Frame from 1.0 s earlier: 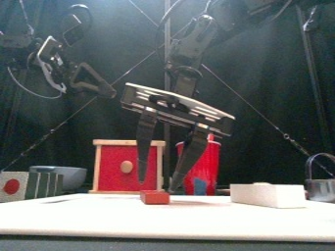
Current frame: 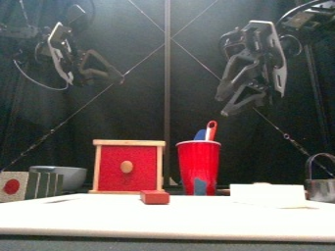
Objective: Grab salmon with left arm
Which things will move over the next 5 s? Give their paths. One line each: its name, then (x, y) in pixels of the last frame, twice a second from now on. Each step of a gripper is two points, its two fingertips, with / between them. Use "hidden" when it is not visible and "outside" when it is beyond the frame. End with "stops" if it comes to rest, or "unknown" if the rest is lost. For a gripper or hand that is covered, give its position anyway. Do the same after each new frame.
left gripper: (120, 84)/(124, 79) (119, 86)/(123, 82) (117, 91)/(120, 86) (117, 93)/(121, 89) (123, 102)/(130, 90) (113, 120)/(124, 103) (102, 129)/(117, 111) (121, 141)/(137, 123) (155, 135)/(167, 113) (144, 142)/(160, 124) (132, 150)/(150, 136)
right gripper: (218, 100)/(223, 115) (225, 66)/(222, 79) (228, 77)/(226, 88) (229, 81)/(227, 92) (230, 87)/(229, 97) (237, 96)/(235, 106) (245, 110)/(243, 118) (256, 127)/(253, 133) (263, 128)/(260, 136) (270, 149)/(266, 153) (276, 171)/(271, 170)

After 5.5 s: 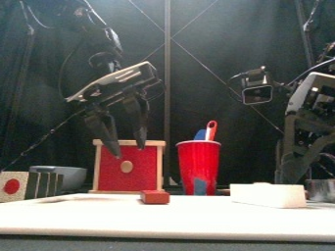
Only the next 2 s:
white rectangular block: (268, 195) (260, 195) (255, 195) stops
left gripper: (119, 158)/(141, 149) (115, 160)/(138, 151) (118, 167)/(143, 159) (124, 185)/(154, 180) (136, 195)/(167, 192)
right gripper: (283, 194)/(277, 189) (280, 199)/(273, 193) (279, 197)/(271, 190) (277, 169)/(271, 166) (283, 172)/(276, 169)

